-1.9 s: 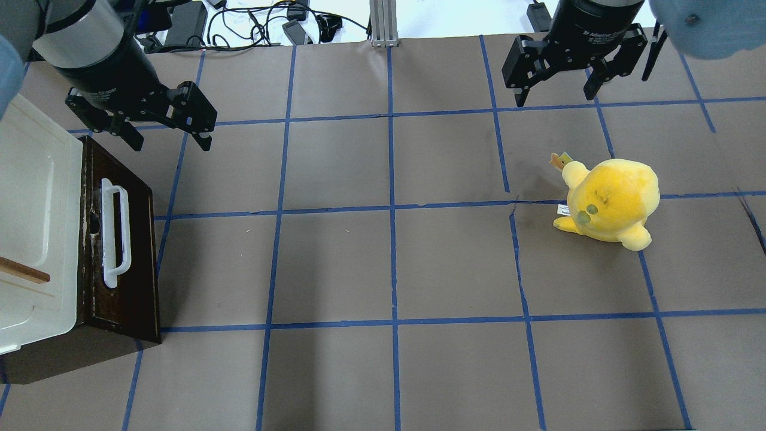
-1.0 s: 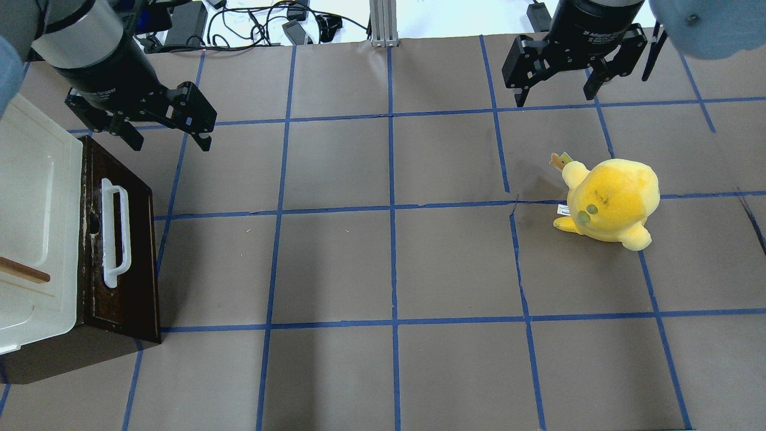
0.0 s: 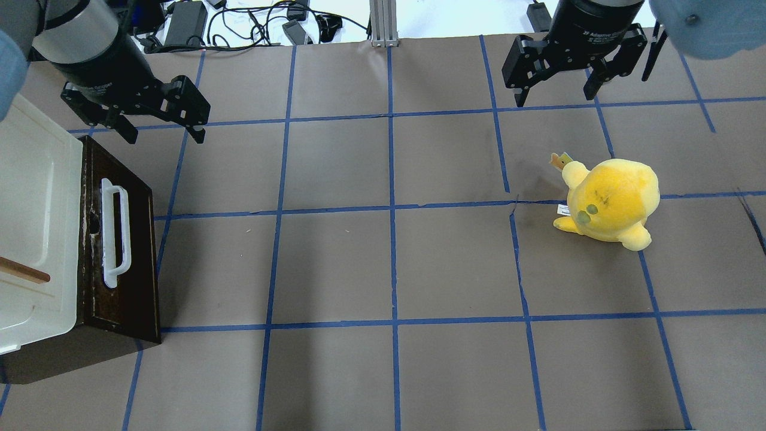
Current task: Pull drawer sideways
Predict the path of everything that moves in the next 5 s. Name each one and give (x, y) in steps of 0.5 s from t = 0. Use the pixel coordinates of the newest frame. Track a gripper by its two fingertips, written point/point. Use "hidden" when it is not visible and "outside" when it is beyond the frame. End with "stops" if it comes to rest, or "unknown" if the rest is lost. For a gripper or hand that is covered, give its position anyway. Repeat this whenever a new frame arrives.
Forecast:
robot's left gripper: (139, 139)/(201, 138) (156, 147)/(213, 145) (148, 183)/(204, 178) (145, 192)/(199, 189) (137, 192)/(189, 194) (125, 201)/(175, 203) (126, 208)/(170, 209) (119, 209)/(160, 210) (118, 212)/(155, 213) stops

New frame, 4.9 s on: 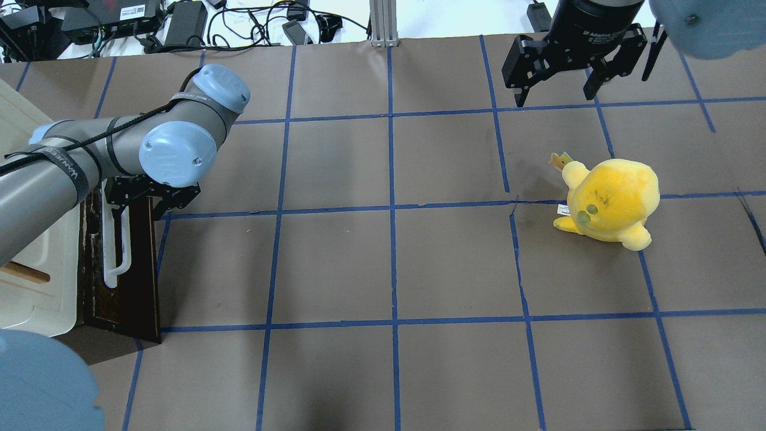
robot's left gripper: (116, 216)/(153, 217) (119, 220)/(147, 222) (115, 221)/(147, 224) (108, 224)/(141, 226) (112, 225)/(139, 226) (113, 225)/(134, 226) (116, 226)/(131, 227) (118, 227)/(128, 227) (120, 226)/(130, 227) (125, 226)/(135, 227) (132, 224)/(141, 225)

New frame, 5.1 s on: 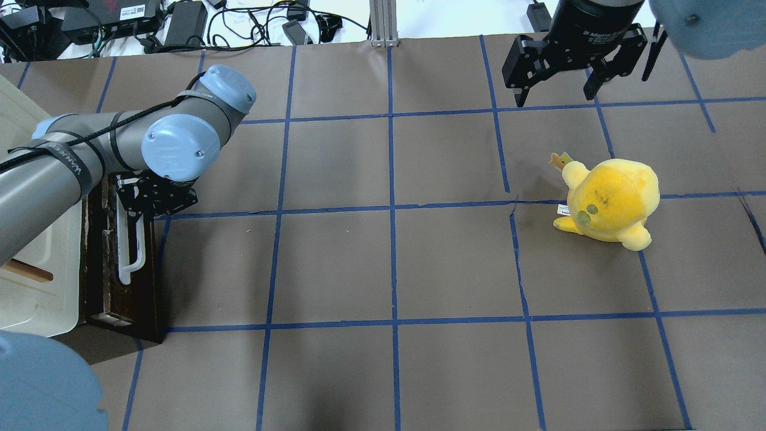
wooden drawer with white handle: (77, 241) (78, 240) (80, 239) (82, 239) (84, 238) (86, 238) (90, 238) (97, 236) (100, 236) (107, 235) (110, 234)
robot's left gripper: (132, 224)/(141, 225) (132, 222)/(142, 223) (138, 223)/(147, 224) (142, 223)/(151, 224) (137, 219)/(147, 220) (138, 218)/(147, 219) (145, 218)/(154, 219) (153, 216)/(162, 217) (156, 216)/(166, 217) (163, 216)/(172, 217) (167, 213)/(176, 214)

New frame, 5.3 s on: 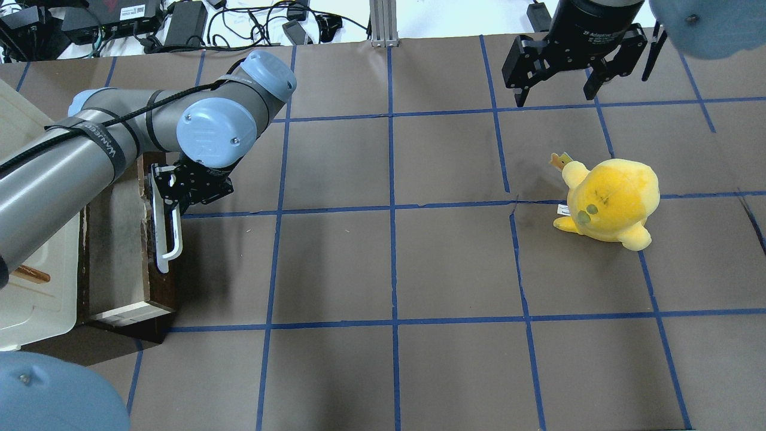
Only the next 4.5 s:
wooden drawer with white handle: (111, 233) (118, 232) (126, 231) (134, 230) (144, 227) stops
robot's left gripper: (168, 211)/(177, 212) (176, 207)/(185, 208) (183, 206)/(191, 207) (191, 204)/(200, 205) (201, 201)/(213, 203) (197, 183)/(236, 188) (209, 139)/(268, 140) (202, 112)/(263, 103) (147, 107)/(210, 98) (147, 129)/(210, 120)

